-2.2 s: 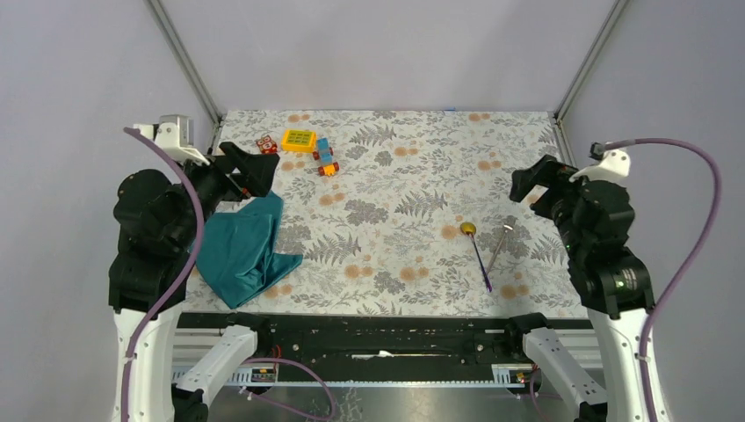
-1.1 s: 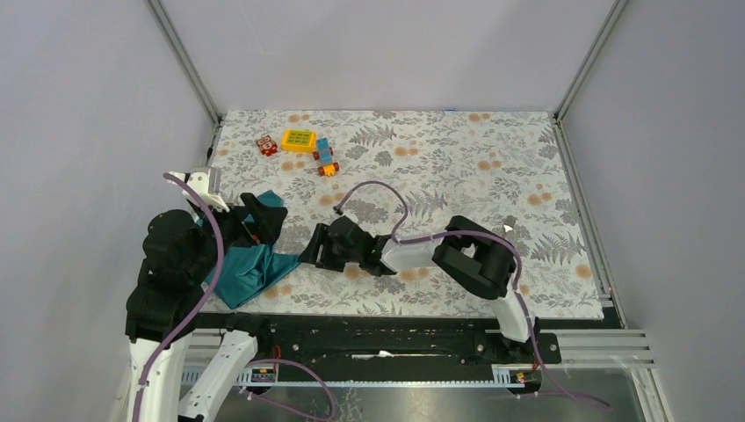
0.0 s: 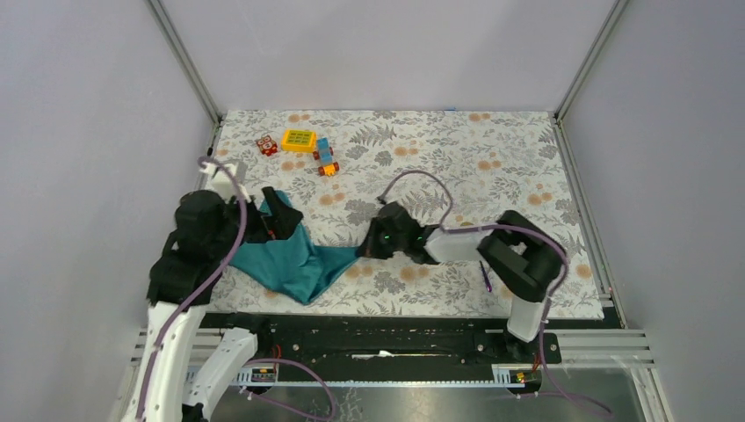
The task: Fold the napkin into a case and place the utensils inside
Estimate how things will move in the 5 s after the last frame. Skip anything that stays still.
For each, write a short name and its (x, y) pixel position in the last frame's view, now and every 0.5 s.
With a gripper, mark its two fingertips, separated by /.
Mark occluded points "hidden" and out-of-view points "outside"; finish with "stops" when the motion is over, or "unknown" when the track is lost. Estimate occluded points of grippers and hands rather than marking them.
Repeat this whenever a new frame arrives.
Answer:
teal cloth napkin: (287, 255) (327, 247) (347, 245) (367, 240) (378, 239) (380, 238) (382, 237) (382, 237) (382, 237) (382, 237) (376, 230)
robot's left gripper: (271, 215)/(303, 212) (302, 246)/(328, 235) (277, 247)/(297, 231) (273, 275)/(291, 254) (295, 268)/(305, 257) (288, 251)/(310, 233) (293, 259)/(312, 240) (316, 270)/(327, 257) (328, 265)/(341, 245) (337, 256)/(337, 256) (336, 255)/(336, 255)
robot's right gripper: (357, 254)/(357, 254) (415, 240)/(415, 240) (425, 232)/(425, 232) (443, 216)/(443, 216) (404, 221)/(427, 211) (338, 256)/(363, 251) (341, 269)/(353, 266) (354, 264)/(354, 264) (357, 263)/(357, 263) (350, 263)/(362, 261) (338, 262)/(356, 256)

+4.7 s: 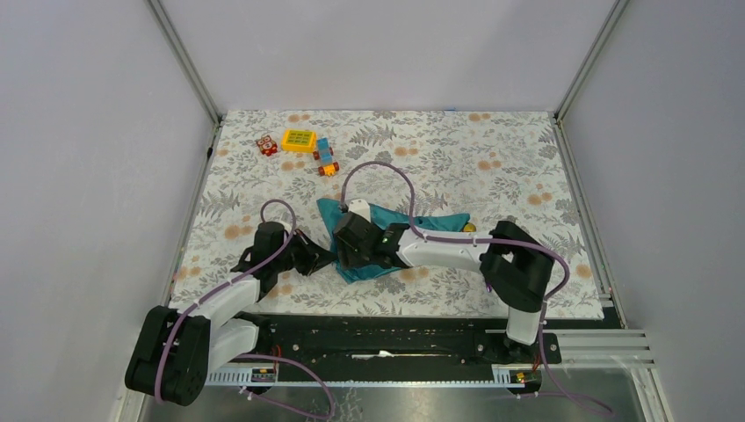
teal cloth napkin: (382, 237) (371, 224) (360, 212) (343, 194) (329, 199) (347, 222) (372, 236) (367, 228) stops
robot's left gripper: (337, 256)/(337, 256) (334, 257)/(334, 257) (316, 249)/(316, 249) (241, 177)/(241, 177) (141, 155)/(141, 155) (250, 120)/(250, 120) (284, 166)/(284, 166) (278, 147)/(278, 147) (276, 160)/(276, 160) (273, 169)/(276, 167) (273, 167)/(291, 153)
robot's right gripper: (342, 261)/(361, 255) (346, 261)/(354, 259) (364, 243)/(364, 243) (425, 154)/(425, 154) (453, 159)/(453, 159) (440, 131)/(440, 131) (435, 169)/(435, 169) (430, 159)/(430, 159) (423, 150)/(423, 150) (417, 144)/(422, 145) (418, 167)/(438, 170)

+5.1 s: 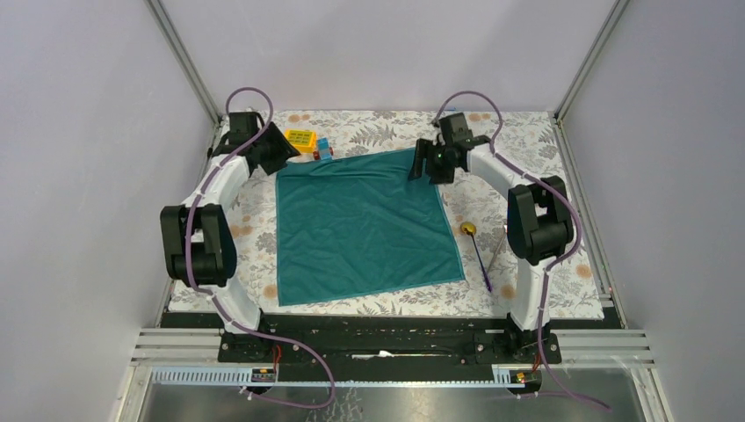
blue and orange toy car: (326, 156) (332, 153) (338, 150) (342, 146) (346, 143) stops
robot's left gripper: (285, 163)/(297, 153) (308, 168)/(312, 163) (328, 160)/(332, 156) (324, 149)/(335, 137) (306, 180)/(323, 169) (305, 259)/(324, 240) (296, 281)/(314, 256) (280, 282)/(300, 255) (271, 291)/(292, 263) (269, 284)/(291, 258) (269, 282)/(291, 256)
robot's right gripper: (409, 179)/(428, 182) (403, 184)/(421, 188) (403, 188)/(421, 192) (406, 200)/(425, 204) (400, 227)/(421, 228) (408, 244)/(431, 244) (409, 248)/(431, 248) (422, 257)/(451, 261) (450, 271)/(467, 280) (455, 281)/(467, 289) (454, 282)/(466, 290)

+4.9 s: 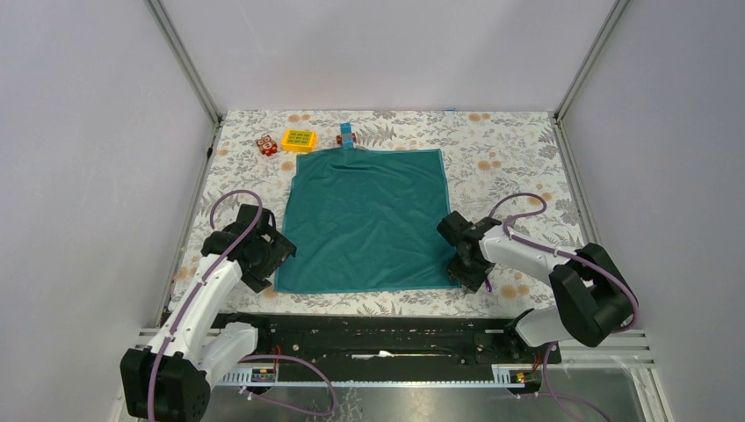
teal cloth napkin: (369, 222) (369, 222) (368, 222) (368, 222) (368, 222) (368, 222) (354, 217) (341, 206) (330, 240) (347, 246) (352, 232)
robot's left gripper: (269, 282)/(291, 256) (272, 290)/(296, 264) (273, 299)/(290, 278) (273, 299)/(284, 282) (274, 298)/(283, 282) (277, 289)/(279, 286) (271, 248)/(271, 248) (215, 170)/(215, 170) (193, 142)/(193, 142) (269, 168)/(269, 168) (277, 172)/(277, 172)
robot's right gripper: (454, 282)/(467, 291) (458, 285)/(458, 285) (454, 282)/(454, 282) (450, 281)/(450, 281) (451, 280)/(451, 280) (452, 281)/(452, 281) (446, 246)/(446, 246) (469, 188)/(469, 188) (463, 161)/(463, 161) (437, 170)/(437, 170) (428, 165)/(428, 165)

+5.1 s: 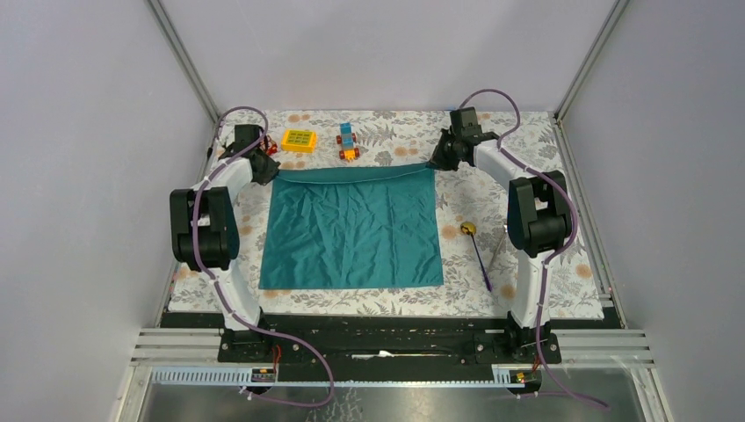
robot's left gripper: (274, 175)/(274, 175) (277, 190)/(277, 190) (270, 161)/(270, 161) (269, 174)/(269, 174) (269, 233)/(269, 233) (271, 262)/(271, 262) (269, 277)/(269, 277) (269, 283)/(269, 283) (268, 283)/(268, 283) (271, 287)/(271, 287) (272, 287)/(272, 287)
robot's right gripper: (428, 166)/(428, 166) (430, 159)/(430, 159) (424, 134)/(424, 134) (428, 151)/(428, 151) (435, 206)/(435, 206) (439, 237)/(439, 237) (440, 252)/(440, 252) (439, 254)/(439, 254) (439, 255)/(439, 255) (437, 261)/(437, 261) (437, 253)/(437, 253)

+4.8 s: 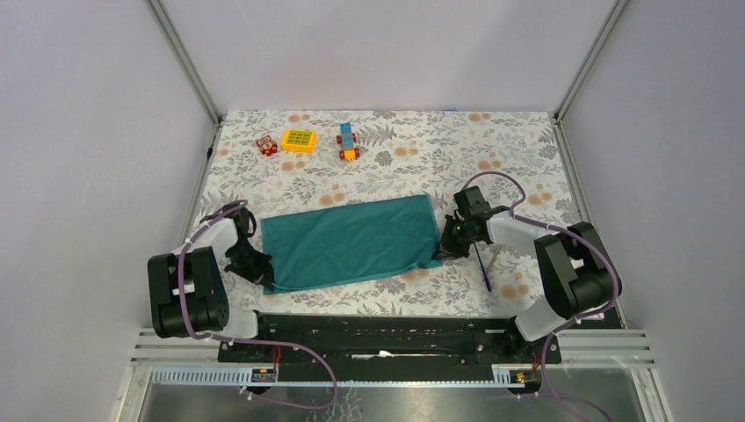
robot's left gripper: (272, 287)/(272, 287) (273, 286)/(273, 286) (270, 286)/(274, 280) (255, 271)/(272, 244) (274, 286)/(293, 260) (273, 234)/(292, 209) (275, 213)/(292, 190) (263, 218)/(283, 197) (270, 215)/(289, 194) (264, 211)/(289, 193) (278, 272)/(301, 248)
robot's right gripper: (435, 257)/(435, 257) (441, 251)/(441, 251) (441, 253)/(441, 253) (434, 237)/(451, 241) (422, 254)/(438, 260) (405, 206)/(428, 214) (395, 189)/(416, 199) (404, 185)/(425, 194) (398, 181)/(419, 191) (411, 187)/(437, 193) (403, 238)/(428, 243)

